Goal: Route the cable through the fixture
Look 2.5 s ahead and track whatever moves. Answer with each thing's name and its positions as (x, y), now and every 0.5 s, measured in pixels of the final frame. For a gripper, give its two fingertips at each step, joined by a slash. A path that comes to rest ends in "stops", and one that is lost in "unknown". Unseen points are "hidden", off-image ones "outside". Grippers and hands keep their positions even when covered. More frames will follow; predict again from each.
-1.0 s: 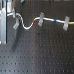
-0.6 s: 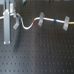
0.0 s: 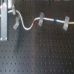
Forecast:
robot gripper: (14, 14)/(15, 13) (15, 16)/(15, 14) (15, 17)/(15, 16) (15, 17)/(16, 16) (15, 18)/(16, 16) (15, 18)/(16, 16)

